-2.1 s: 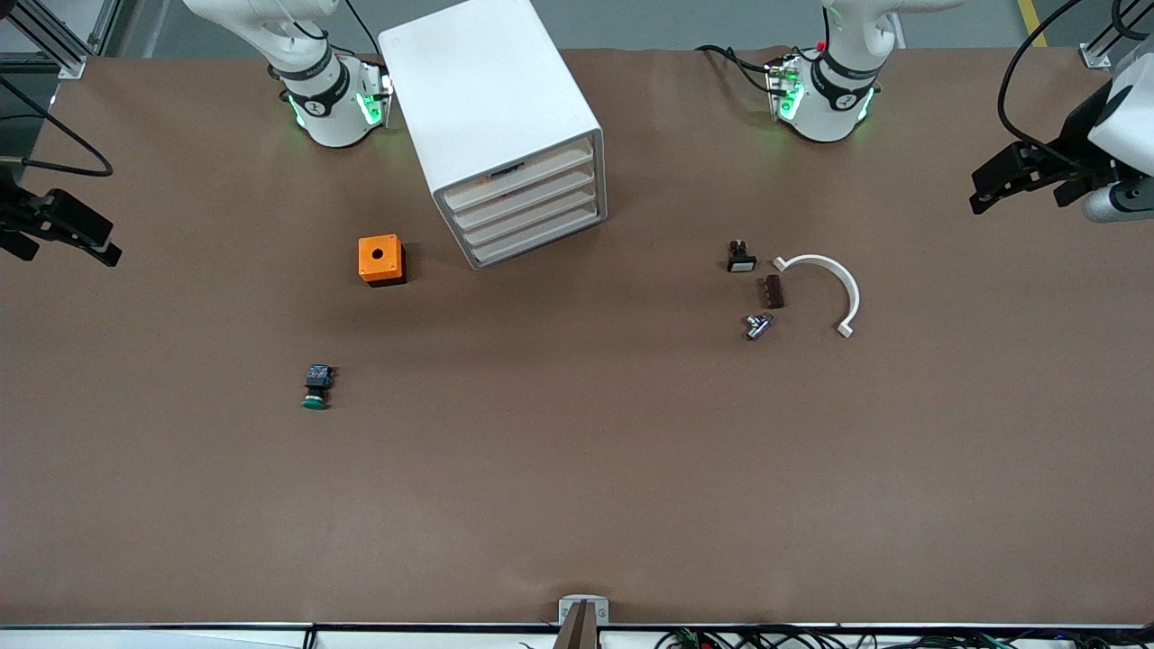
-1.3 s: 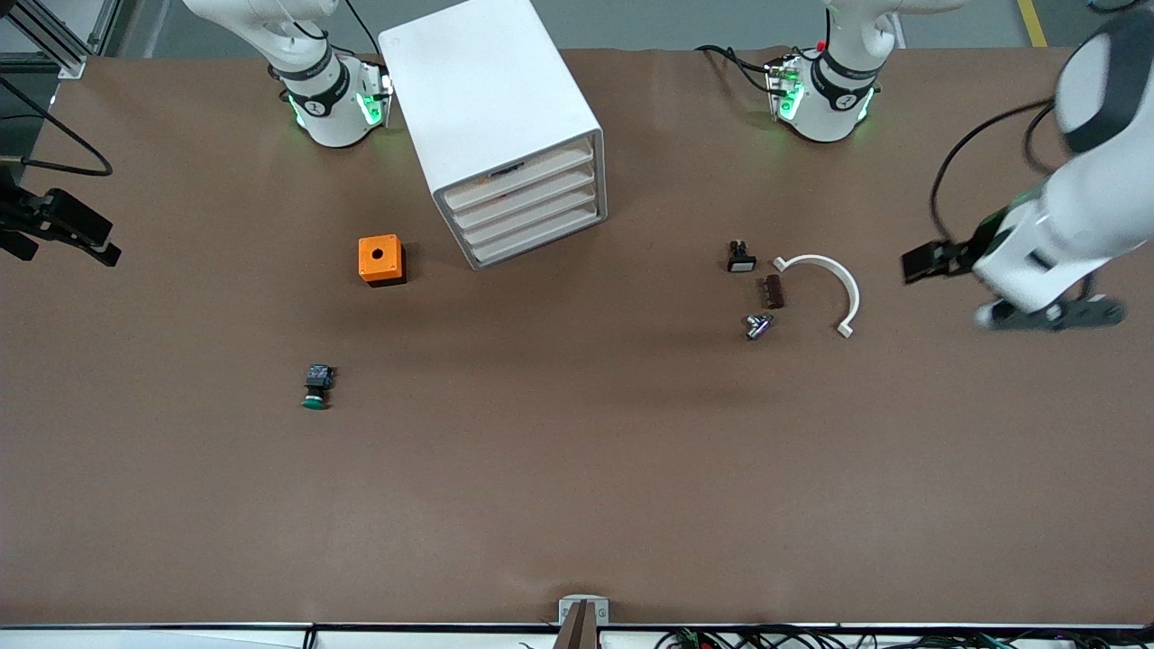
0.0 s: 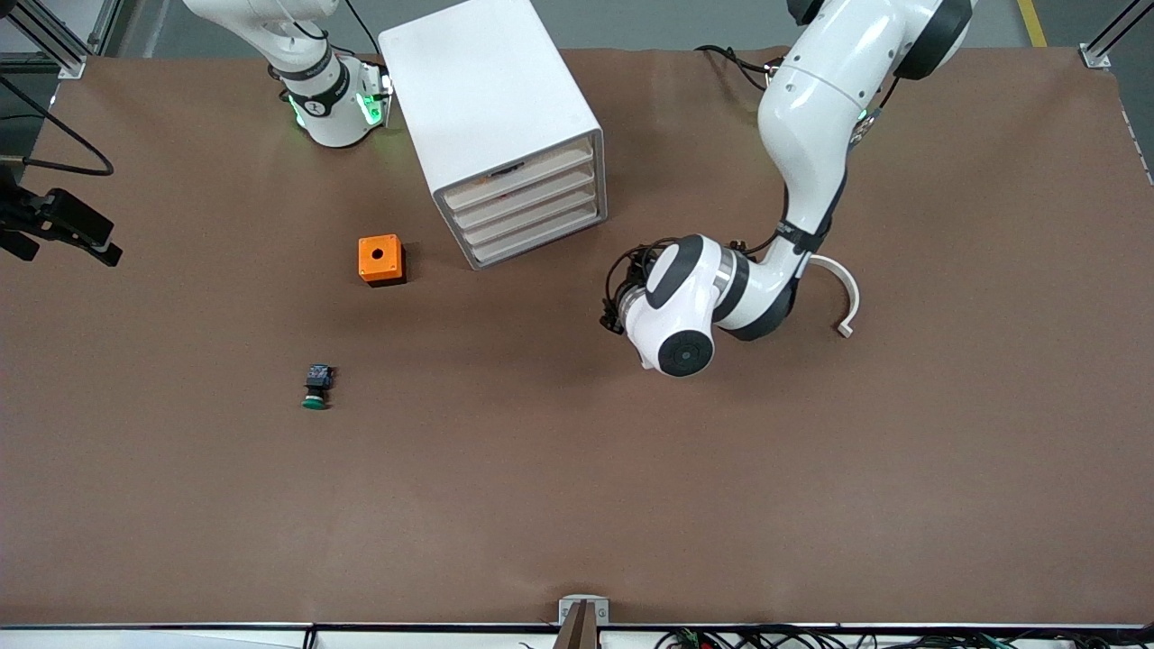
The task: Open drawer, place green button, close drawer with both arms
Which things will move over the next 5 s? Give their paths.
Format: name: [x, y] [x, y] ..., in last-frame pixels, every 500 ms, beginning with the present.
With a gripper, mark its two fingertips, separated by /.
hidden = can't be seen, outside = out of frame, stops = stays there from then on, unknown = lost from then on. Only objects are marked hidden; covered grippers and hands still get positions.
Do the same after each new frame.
white drawer: [514, 182] [514, 182] [514, 182] [514, 182] [514, 182] [514, 182] [525, 202] [536, 224] [544, 241] stops
robot's left gripper: [609, 300]/[631, 258] [570, 288]/[574, 245] [558, 270]/[553, 238] [544, 244]/[540, 222] [544, 234]/[539, 214] [537, 217]/[535, 212] [551, 244]/[549, 239] [566, 271]/[565, 266] [572, 282]/[571, 273] [596, 315]/[596, 275] [682, 357]/[693, 306]
robot's right gripper: [38, 255]/[115, 260] [49, 261]/[125, 266] [54, 265]/[130, 270] [76, 282]/[148, 286] [96, 310]/[166, 313] [152, 371]/[217, 372] [217, 391]/[274, 390] [250, 399]/[302, 398] [265, 386]/[314, 388] [281, 382]/[327, 386] [293, 374]/[338, 381]

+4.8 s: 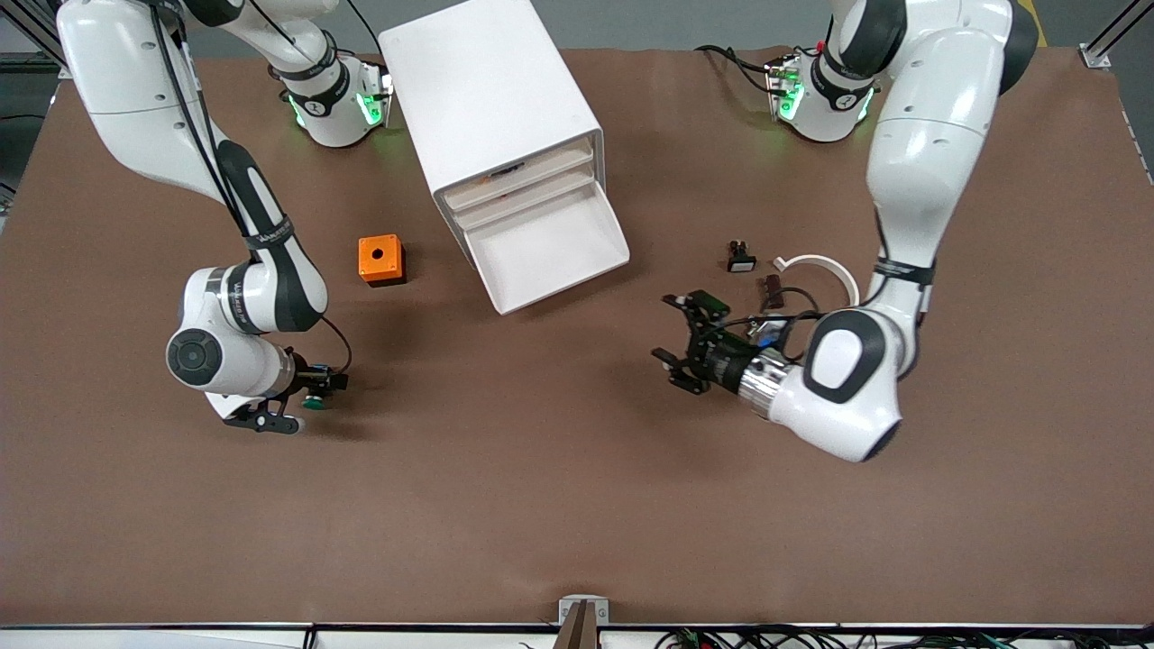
green push button: [317, 386] [317, 386] [317, 386] [317, 376] [410, 325] [525, 276] [530, 278] stops
robot's left gripper: [651, 347]/[661, 298] [728, 366]/[742, 311] [800, 367]/[832, 314] [831, 357]/[877, 313] [835, 342]/[894, 315] [822, 341]/[883, 326] [786, 338]/[845, 328] [746, 325]/[804, 321] [715, 310]/[773, 311] [702, 304]/[760, 307] [698, 299]/[756, 303]
robot's right gripper: [292, 375]/[338, 381] [295, 372]/[337, 378] [309, 372]/[329, 374] [311, 360]/[333, 363] [427, 287]/[448, 301] [530, 262]/[546, 279] [547, 268]/[560, 285] [549, 262]/[562, 279] [543, 258]/[556, 274] [533, 240]/[555, 269] [450, 225]/[491, 268]

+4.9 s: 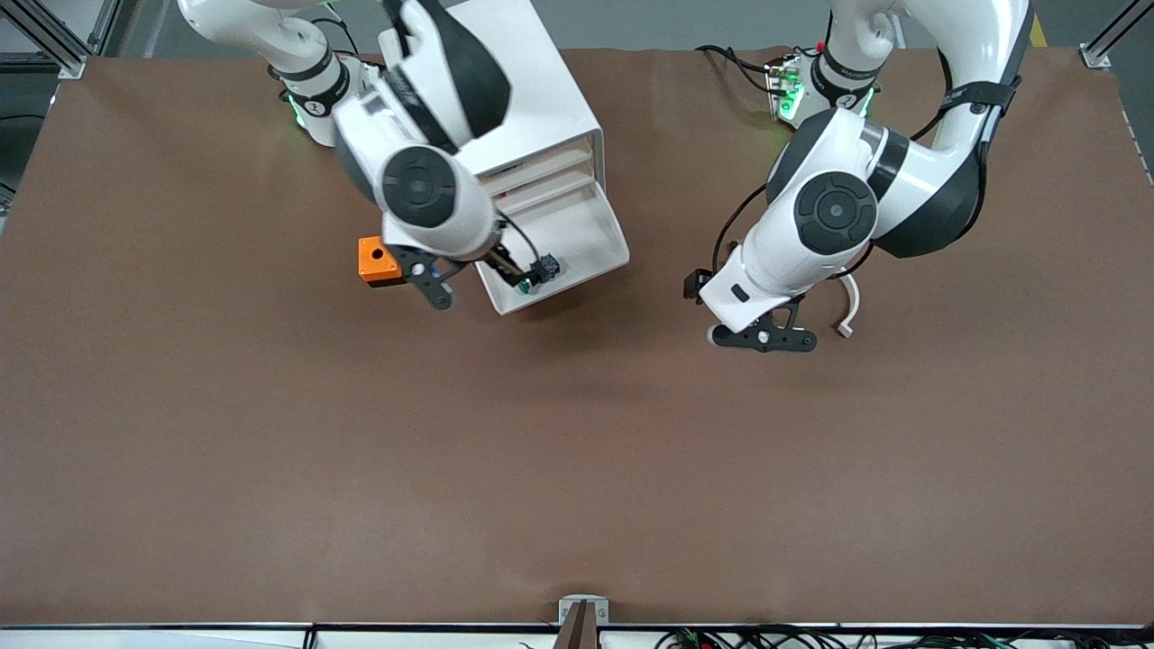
green push button: [537, 274] [537, 274] [537, 274] [536, 273] [527, 256] [514, 230] [508, 218] stops
white drawer: [543, 243] [543, 243] [543, 243] [542, 241] [533, 224] [520, 197] [514, 183] stops
robot's left gripper: [701, 299]/[759, 303] [640, 316]/[694, 319] [588, 327]/[636, 322] [575, 306]/[621, 299] [558, 283]/[603, 275] [540, 245]/[584, 237] [533, 231]/[577, 222] [560, 294]/[605, 278] [698, 376]/[747, 350] [839, 359]/[901, 338] [951, 295]/[1024, 281]
robot's right gripper: [473, 223]/[511, 266] [340, 244]/[393, 277] [217, 273]/[278, 289] [144, 287]/[209, 294] [136, 282]/[202, 283] [122, 280]/[189, 277] [84, 282]/[156, 278] [63, 279]/[138, 275] [42, 273]/[119, 271] stops

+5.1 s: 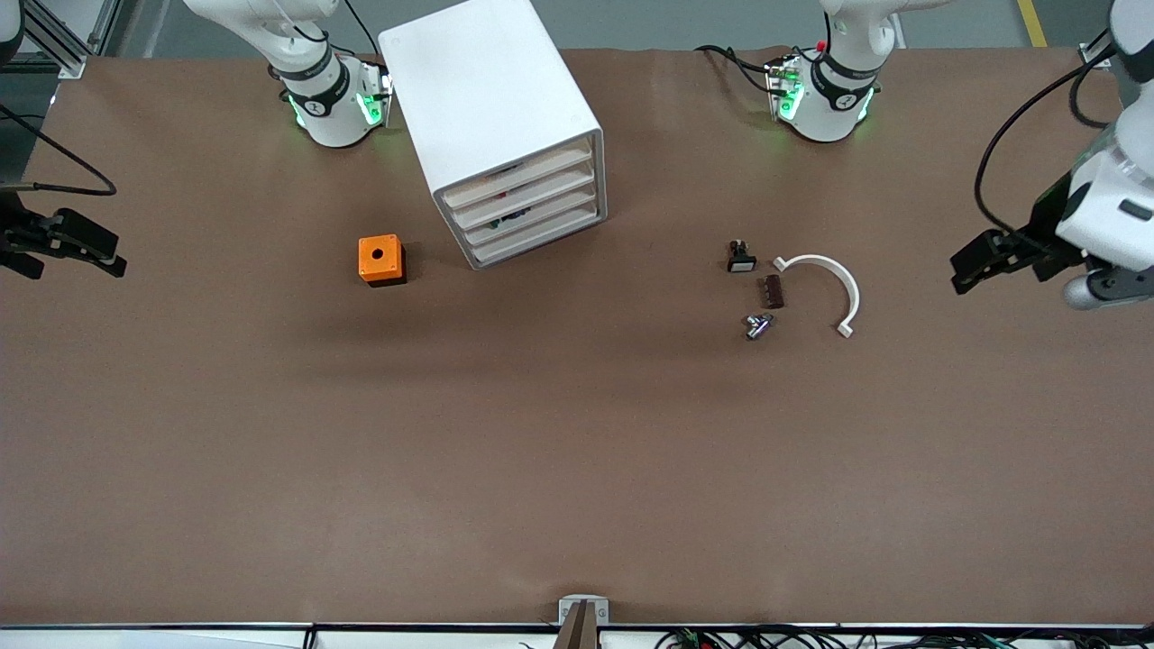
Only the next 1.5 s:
robot's left gripper: [959, 287]/[1034, 275] [979, 233]/[1059, 224] [979, 201]/[1057, 194] [981, 199]/[1060, 192]

